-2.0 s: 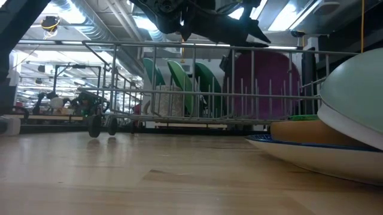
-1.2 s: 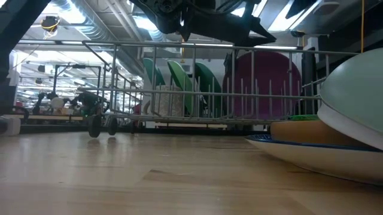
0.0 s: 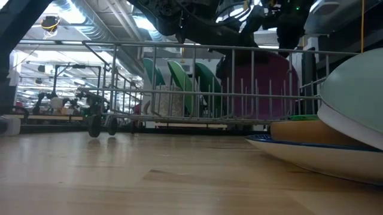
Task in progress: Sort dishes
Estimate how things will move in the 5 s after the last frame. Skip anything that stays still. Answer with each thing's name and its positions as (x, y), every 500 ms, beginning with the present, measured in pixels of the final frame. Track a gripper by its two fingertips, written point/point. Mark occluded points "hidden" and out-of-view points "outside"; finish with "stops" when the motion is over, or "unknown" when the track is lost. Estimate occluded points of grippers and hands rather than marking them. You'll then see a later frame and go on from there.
purple plate: (260, 87) (260, 87) (260, 87) (264, 85) (265, 85) (264, 86) (262, 87) (259, 89) (253, 91) stops
robot's left gripper: (268, 61)/(268, 61) (266, 62)/(266, 62) (265, 62)/(266, 62) (263, 64)/(263, 64) (259, 65)/(259, 65) (258, 59)/(258, 59) (263, 60)/(263, 60) (276, 56)/(276, 56) (274, 45)/(277, 45) (266, 41)/(272, 45) (246, 58)/(250, 65)
robot's right gripper: (279, 62)/(279, 63) (277, 59)/(277, 62) (270, 71)/(270, 74) (279, 72)/(280, 75) (279, 71)/(280, 74) (275, 71)/(276, 73) (273, 58)/(274, 61) (279, 66)/(280, 69) stops

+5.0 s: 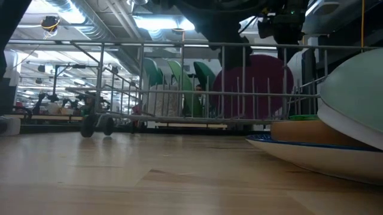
purple plate: (253, 90) (253, 88) (264, 74) (267, 65) (270, 57) (274, 60) (280, 72) (287, 82) stops
robot's left gripper: (246, 58)/(250, 65) (241, 64)/(244, 68) (246, 48)/(247, 50) (250, 32)/(251, 33) (263, 27)/(262, 29) (269, 26)/(268, 28) (269, 37)/(266, 42) (268, 32)/(263, 45) (242, 17)/(242, 28) outside outside
robot's right gripper: (279, 66)/(280, 69) (279, 66)/(280, 69) (268, 43)/(270, 46) (272, 8)/(274, 13) (281, 2)/(282, 7) (281, 2)/(282, 7) (281, 2)/(282, 7) (281, 2)/(282, 7) (282, 1)/(283, 6) outside outside

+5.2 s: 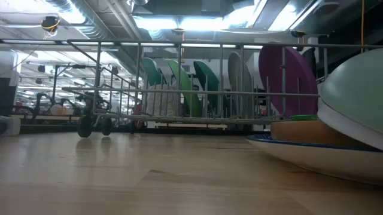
large pale green plate: (377, 96) (377, 96) (373, 97) (368, 96) (360, 93) (359, 93) (361, 95) (364, 89) (355, 99) (347, 108) (348, 107)
pink plate: hidden hidden hidden hidden (359, 107) (358, 107) hidden hidden hidden (354, 125) (354, 124)
white plate: (376, 124) (376, 124) (371, 125) (365, 124) (358, 119) (357, 120) (359, 121) (363, 116) hidden hidden (354, 137)
robot's left gripper: outside outside outside outside (275, 27)/(260, 47) (287, 83)/(264, 123) (301, 79)/(279, 118) (313, 77)/(292, 117) (313, 70)/(292, 112) (306, 86)/(280, 129) (304, 60)/(291, 100)
robot's right gripper: outside outside outside outside outside/(381, 69) outside outside/(382, 68) outside/(372, 77) (358, 82)/(348, 87) (335, 94)/(330, 99) (346, 52)/(337, 58)

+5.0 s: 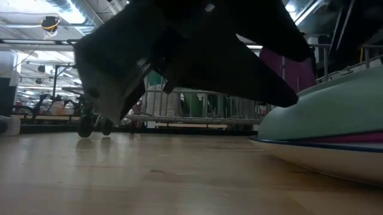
large pale green plate: (348, 107) (348, 107) (346, 105) (343, 102) (339, 96) (326, 74) (314, 52) (298, 49) (281, 50) (270, 51) (266, 51)
pink plate: (354, 124) (354, 124) (353, 123) (351, 122) (349, 120) (346, 114) (343, 109) (343, 105) (343, 102) stops
white plate: (354, 137) (354, 137) (353, 137) (351, 137) (349, 136) (346, 134) (343, 132) (343, 129) (343, 126) stops
blue-rimmed cream plate: (349, 157) (349, 157) (347, 157) (345, 157) (343, 158) (340, 159) (336, 160) (334, 160) (332, 160) stops
robot's left gripper: (304, 60)/(291, 100) (278, 59)/(283, 82) (263, 83)/(269, 102) (263, 90)/(269, 109) (263, 90)/(268, 109) (263, 90)/(268, 108) (261, 88)/(265, 107) (252, 78)/(255, 99) (238, 72)/(240, 93) (227, 59)/(230, 81) (215, 51)/(227, 64)
robot's right gripper: (346, 52)/(337, 58) outside outside outside outside outside outside outside/(381, 3) (322, 14)/(321, 23) (280, 19)/(282, 27) (277, 21)/(278, 29)

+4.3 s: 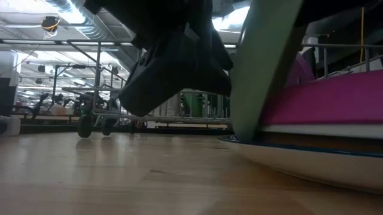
large pale green plate: (271, 51) (267, 51) (263, 51) (260, 51) (260, 51) (261, 51) (264, 51) (265, 51) (265, 51) (265, 51) (275, 52)
robot's left gripper: (232, 67)/(234, 89) (220, 52)/(228, 70) (207, 49)/(225, 53) (201, 46)/(229, 24) (224, 55)/(264, 20) (230, 63)/(269, 32) (236, 72)/(273, 50) (237, 73)/(274, 51) (240, 76)/(275, 58) stops
robot's right gripper: (292, 12)/(292, 21) (278, 24)/(280, 31) (271, 21)/(273, 30) (267, 23)/(270, 32) (267, 23)/(270, 32) (267, 23)/(271, 32) (269, 24)/(272, 33) (269, 24)/(272, 33) (268, 24)/(272, 33) (273, 26)/(274, 34) (307, 38)/(297, 46)

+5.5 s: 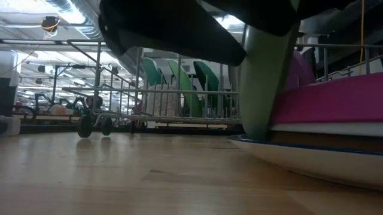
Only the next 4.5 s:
large pale green plate: (271, 51) (272, 52) (274, 53) (282, 54) (279, 54) (274, 57) (270, 60) (268, 60) (268, 60) (272, 62)
robot's left gripper: (246, 58)/(286, 29) (243, 61)/(283, 34) (245, 63)/(286, 36) (245, 68)/(279, 51) (245, 69)/(280, 52) (244, 70)/(278, 54) (191, 97)/(220, 85) (216, 90)/(244, 77) (221, 98)/(248, 87) (230, 103)/(243, 99)
robot's right gripper: (292, 1)/(285, 17) (291, 2)/(284, 17) outside/(284, 17) outside/(281, 13) (272, 2)/(272, 19) (274, 8)/(275, 23) (276, 9)/(276, 24) (276, 9)/(276, 24) (276, 9)/(276, 24) (281, 8)/(280, 24)

